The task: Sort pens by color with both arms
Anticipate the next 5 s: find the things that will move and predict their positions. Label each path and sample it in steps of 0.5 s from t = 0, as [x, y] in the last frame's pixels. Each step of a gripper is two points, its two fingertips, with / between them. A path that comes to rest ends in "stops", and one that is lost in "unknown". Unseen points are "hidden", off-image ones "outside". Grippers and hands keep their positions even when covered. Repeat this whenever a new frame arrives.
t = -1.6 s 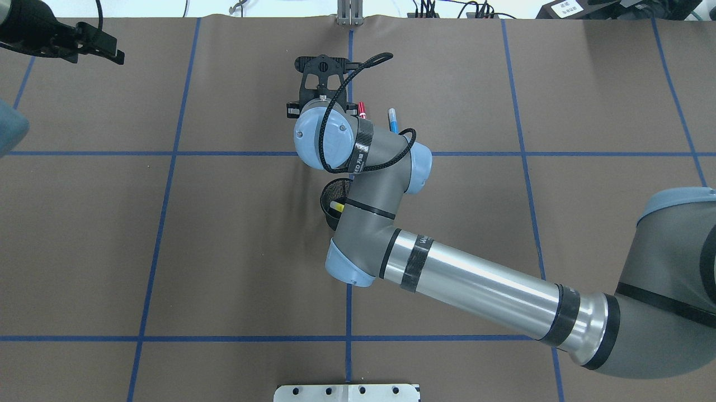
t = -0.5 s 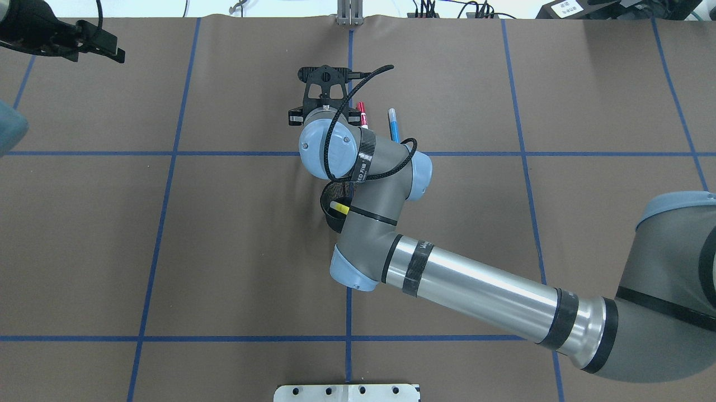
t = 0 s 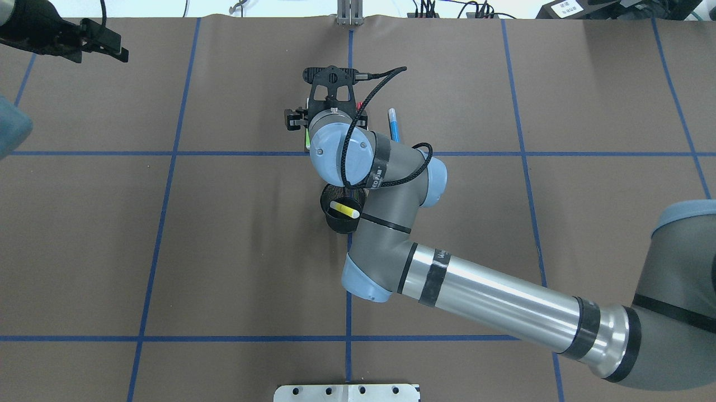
robot's left gripper: [83, 58]/[126, 58] [126, 73]/[171, 67] [205, 127]/[253, 119] [282, 171]/[330, 159] [331, 190]/[373, 176] [335, 205]/[368, 193] [338, 212]/[366, 203] [340, 213]/[360, 206] [346, 212]/[354, 209] stops
robot's right gripper: [304, 113]/[346, 113] [350, 101]/[395, 102] [451, 95]/[495, 99] [519, 115]/[562, 115] [544, 121]/[587, 120] [547, 122]/[590, 121] [547, 122]/[591, 121] [546, 121]/[589, 120] stops

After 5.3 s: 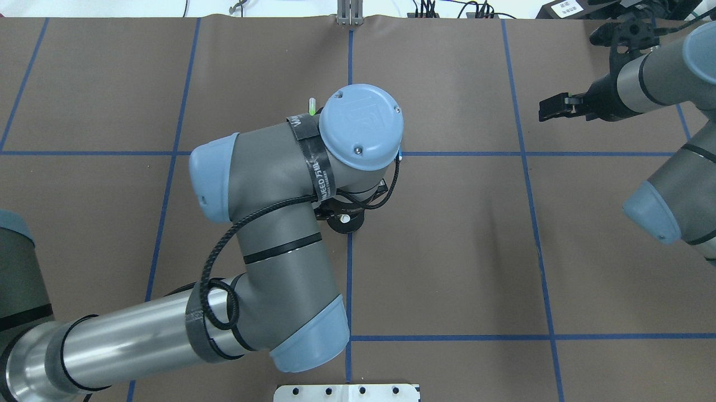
yellow marker pen: [345, 210] [332, 187] hidden [281, 80] [272, 84] [269, 92] [272, 101] [275, 110] stops
robot's left gripper: [337, 213]/[345, 210] [327, 193]/[336, 190] [289, 125]/[297, 124] [280, 84]/[287, 83] [265, 83]/[272, 82] [268, 97]/[275, 97] [269, 107]/[275, 107] [263, 109]/[281, 107] [251, 112]/[292, 109] [172, 91]/[220, 98] [56, 72]/[104, 85]
robot's right gripper: [541, 117]/[585, 116] [540, 116]/[583, 115] [536, 111]/[579, 110] [534, 108]/[578, 106] [533, 106]/[576, 105] [533, 106]/[576, 105] [533, 106]/[576, 105] [533, 105]/[576, 104] [535, 105]/[578, 104] [562, 92]/[606, 91] [624, 81]/[667, 78]

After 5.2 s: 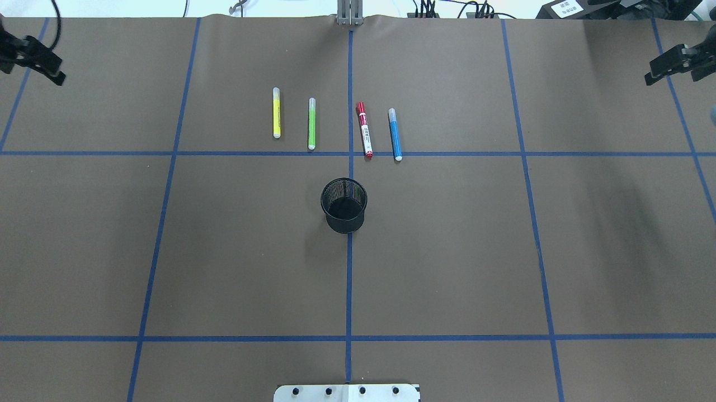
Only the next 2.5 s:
robot's left gripper: [15, 70]/[62, 81] outside outside outside stops
robot's right gripper: [648, 81]/[691, 77] [697, 80]/outside [705, 83]/outside [712, 89]/outside stops

